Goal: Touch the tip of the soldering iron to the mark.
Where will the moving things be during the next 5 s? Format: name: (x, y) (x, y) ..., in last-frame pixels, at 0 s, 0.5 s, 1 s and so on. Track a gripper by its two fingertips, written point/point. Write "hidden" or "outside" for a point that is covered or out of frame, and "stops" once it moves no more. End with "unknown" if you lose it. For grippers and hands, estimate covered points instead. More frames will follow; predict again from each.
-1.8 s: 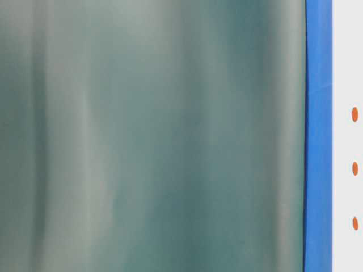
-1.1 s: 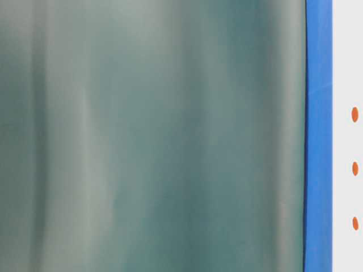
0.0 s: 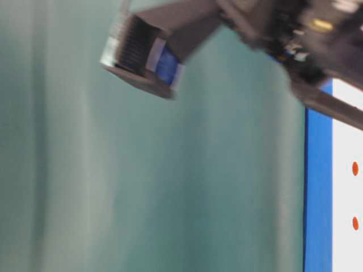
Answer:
red soldering iron: hidden hidden hidden hidden (252, 143) (250, 141) (239, 131) (229, 122) (231, 120) (263, 92) (264, 91)
black robot gripper: outside outside outside outside (279, 109)/(275, 115) (272, 111)/(266, 115) (255, 109)/(250, 113) (241, 107)/(236, 110) (243, 104)/(238, 108) (272, 73)/(266, 78) (273, 72)/(267, 77)

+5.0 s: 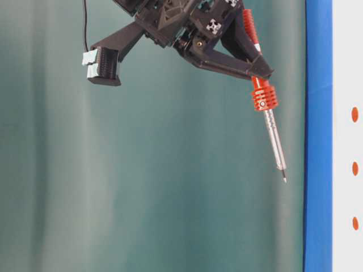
red soldering iron: (264, 91) (263, 95) (263, 95) (295, 117) (321, 135) (324, 135) (327, 135) (318, 134) (307, 130) (288, 115) (269, 101)
black robot gripper: (273, 72)/(267, 76) (272, 75)/(267, 80) (272, 75)/(267, 80) (303, 97)/(298, 102) (330, 115)/(324, 120) (333, 114)/(327, 119) (335, 113)/(330, 119) (327, 113)/(321, 118) (314, 110)/(309, 115) (296, 95)/(290, 100) (277, 80)/(272, 85)

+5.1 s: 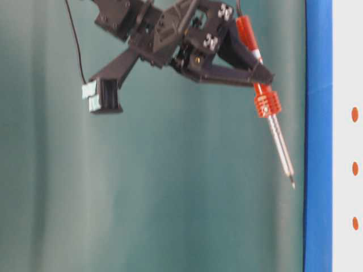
red soldering iron: (266, 98) (266, 80) (265, 73) (265, 73) (289, 76) (314, 78) (320, 77) (320, 77) (321, 77) (295, 75) (267, 73)
black robot gripper: (273, 77)/(268, 82) (274, 58)/(269, 64) (275, 50)/(269, 56) (275, 50)/(269, 56) (296, 55)/(291, 60) (322, 55)/(317, 61) (329, 55)/(324, 61) (329, 55)/(324, 61) (330, 54)/(325, 61) (304, 53)/(299, 59) (276, 51)/(271, 57)

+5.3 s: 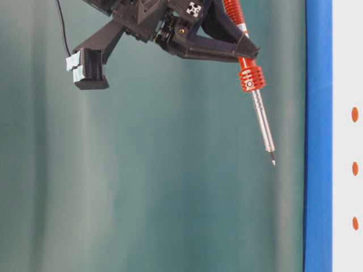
red soldering iron: (250, 72) (250, 51) (250, 24) (248, 21) (248, 20) (264, 23) (293, 24) (323, 24) (323, 24) (305, 25) (287, 27)
black robot gripper: (259, 50)/(254, 56) (258, 29)/(253, 34) (257, 3)/(252, 7) (255, 0)/(250, 5) (255, 0)/(250, 5) (271, 2)/(266, 7) (301, 2)/(295, 7) (332, 1)/(327, 6) (332, 1)/(327, 6) (314, 3)/(308, 8) (296, 5)/(290, 10)

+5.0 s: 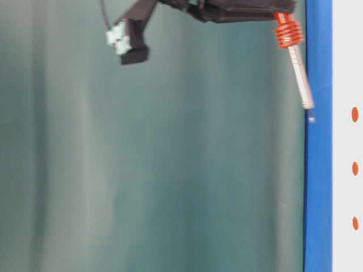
red soldering iron: (287, 27) (268, 24) (248, 21) (255, 5) hidden hidden hidden hidden hidden hidden hidden
black robot gripper: (296, 5)/(290, 10) (276, 3)/(271, 7) (257, 0)/(251, 4) outside outside outside outside outside outside outside outside

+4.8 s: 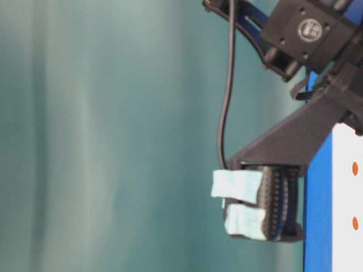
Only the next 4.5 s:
black robot gripper: outside outside outside outside (287, 113)/(274, 118) (240, 57)/(222, 61) outside outside outside outside

